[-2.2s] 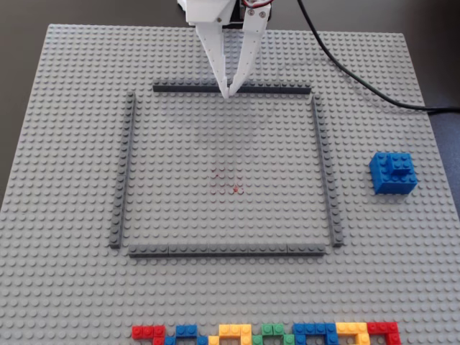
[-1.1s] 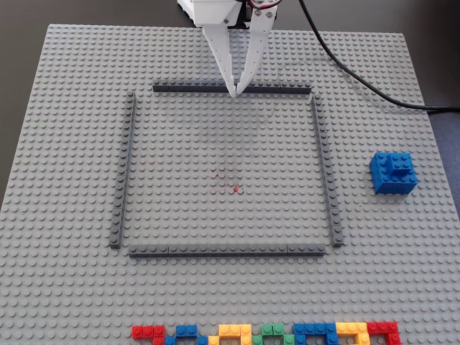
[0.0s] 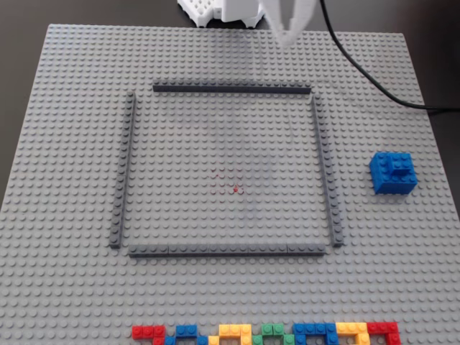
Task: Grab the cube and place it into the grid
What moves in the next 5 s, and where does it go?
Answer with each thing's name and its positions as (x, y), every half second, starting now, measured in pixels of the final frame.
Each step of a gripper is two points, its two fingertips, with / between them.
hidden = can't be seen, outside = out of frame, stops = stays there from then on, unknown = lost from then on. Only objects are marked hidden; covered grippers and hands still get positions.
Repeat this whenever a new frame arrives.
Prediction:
white robot gripper: (282, 46)/(289, 43) (355, 54)/(362, 50) (403, 86)/(410, 82) (407, 124)/(434, 122) (397, 143)/(456, 142) (388, 156)/(455, 154) (390, 160)/(455, 158) (392, 164)/(456, 162) (391, 167)/(444, 165) (389, 168)/(428, 166) (388, 169)/(414, 166)

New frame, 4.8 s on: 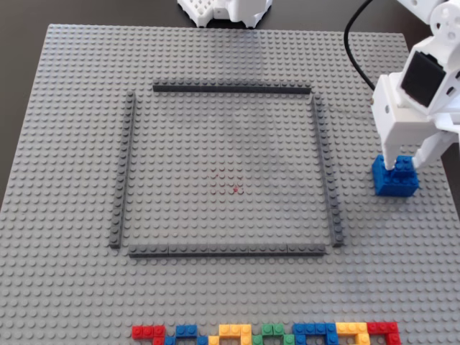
blue Lego cube: (395, 176) (393, 176) (370, 175) (346, 173) (325, 177) (312, 200) (306, 215) (313, 221) stops
white robot gripper: (389, 169)/(415, 167) (387, 169)/(412, 166) (362, 167)/(387, 162) (336, 164)/(363, 159) (313, 168)/(340, 161) (300, 193)/(328, 188) (295, 209)/(322, 204) (303, 215)/(329, 211) (304, 218)/(331, 213) (301, 218)/(345, 211) (301, 218)/(350, 210)

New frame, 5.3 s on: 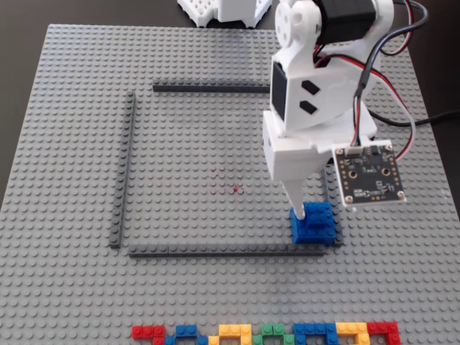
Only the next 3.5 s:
white robot gripper: (301, 218)/(354, 210) (295, 202)/(349, 195) (294, 141)/(328, 137) (282, 89)/(288, 85) (263, 91)/(270, 88) (245, 94)/(251, 90) (232, 98)/(238, 94) (229, 101)/(235, 98)

